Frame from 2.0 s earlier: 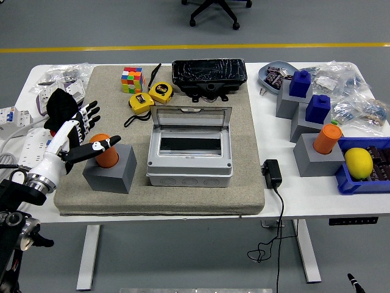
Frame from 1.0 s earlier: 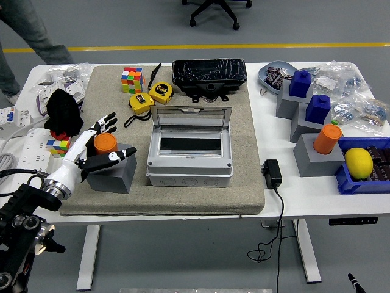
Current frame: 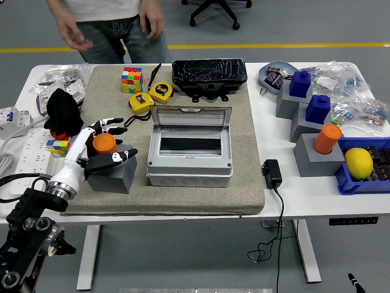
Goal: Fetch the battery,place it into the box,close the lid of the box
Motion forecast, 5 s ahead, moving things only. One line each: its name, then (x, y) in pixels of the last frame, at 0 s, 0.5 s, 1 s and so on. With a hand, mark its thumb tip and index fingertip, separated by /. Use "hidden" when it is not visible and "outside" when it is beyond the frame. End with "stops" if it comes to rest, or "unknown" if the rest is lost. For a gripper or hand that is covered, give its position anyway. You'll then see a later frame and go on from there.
orange cylindrical battery: (106, 150) (107, 151) (106, 150) (104, 151) (102, 154) (100, 148) (104, 129) (126, 116) (144, 121) (175, 130) (199, 138)
left robot hand: (136, 151)/(122, 120) (138, 149)/(125, 124) (136, 146)/(122, 131) (132, 144)/(117, 138) (134, 145)/(114, 139) (134, 138)/(112, 131) (143, 122)/(119, 115) (170, 117)/(146, 105) (187, 128)/(164, 111) (213, 143)/(196, 118) (231, 154)/(221, 122)
human hand on the right: (144, 31)/(148, 39) (177, 81)/(174, 92) (190, 103)/(184, 118) stops

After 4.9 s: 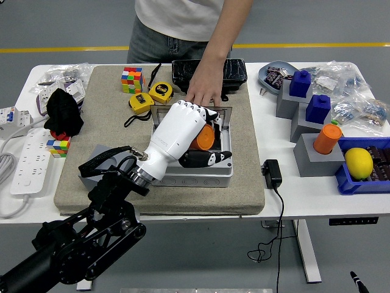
orange cylindrical battery: (198, 138) (202, 137) (197, 137) (192, 135) (189, 137) (190, 137) (196, 144) (200, 147) (203, 150) stops
left robot hand: (231, 154)/(220, 122) (233, 153)/(223, 120) (226, 153)/(218, 121) (221, 149)/(213, 121) (217, 151)/(208, 122) (223, 150)/(210, 120) (227, 146)/(219, 113) (233, 133)/(225, 94) (220, 124)/(207, 85) (225, 123)/(205, 87) (232, 133)/(210, 100)

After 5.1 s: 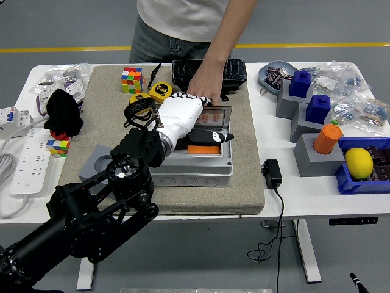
transparent box lid: (191, 117) (192, 127) (191, 137) (192, 142) stops
left robot hand: (233, 136)/(211, 103) (236, 155)/(216, 121) (237, 166)/(218, 133) (234, 150)/(222, 127) (234, 115)/(240, 109) (140, 70)/(167, 48) (86, 51)/(90, 39) (58, 63)/(61, 56) (45, 76)/(64, 77) (45, 84)/(65, 88) (21, 78)/(34, 75)

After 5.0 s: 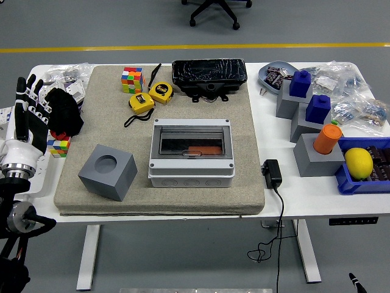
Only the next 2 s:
left robot hand: (21, 78)/(34, 75) (25, 78)/(53, 82) (22, 81)/(38, 79) (18, 78)/(34, 75) (37, 80)/(50, 89)

